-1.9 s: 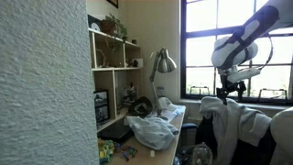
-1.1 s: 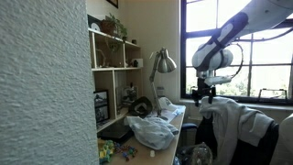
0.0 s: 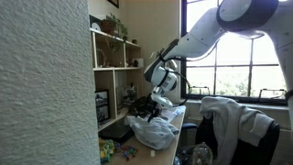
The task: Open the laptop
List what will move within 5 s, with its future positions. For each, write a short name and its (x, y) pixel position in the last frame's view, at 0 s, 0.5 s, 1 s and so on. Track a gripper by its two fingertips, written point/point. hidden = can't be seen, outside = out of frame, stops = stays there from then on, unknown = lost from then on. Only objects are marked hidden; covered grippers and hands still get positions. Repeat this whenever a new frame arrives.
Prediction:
gripper: (148, 122)/(137, 117) (140, 128)/(129, 121) (135, 133)/(125, 123) (133, 135)/(124, 125) (132, 134)/(123, 124) (134, 138)/(125, 127) (131, 136)/(123, 126) (127, 137)/(119, 126) (124, 136)/(117, 125) (123, 135)/(115, 125) (121, 134)/(114, 124)

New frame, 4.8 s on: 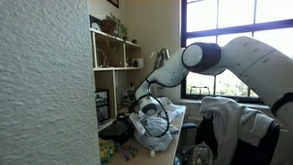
black laptop: (117, 131) (117, 130) (117, 129) (117, 128) (116, 126) (115, 125) (114, 124) (114, 123) stops
gripper: (121, 134)/(114, 124) (121, 133)/(114, 123) (119, 130)/(112, 121) (115, 121)/(108, 111) (111, 116)/(105, 106) (108, 113)/(102, 103) (106, 111)/(99, 102) (103, 110)/(96, 101) (101, 110)/(94, 102) (98, 109)/(92, 101) (96, 108)/(91, 100)

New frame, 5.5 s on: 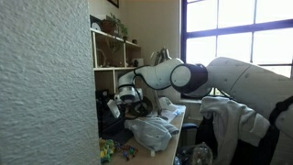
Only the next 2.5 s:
gripper: (97, 108)/(91, 100) (103, 105)/(96, 96) (122, 101)/(114, 93) (145, 105)/(135, 100) (157, 109)/(144, 105) unknown

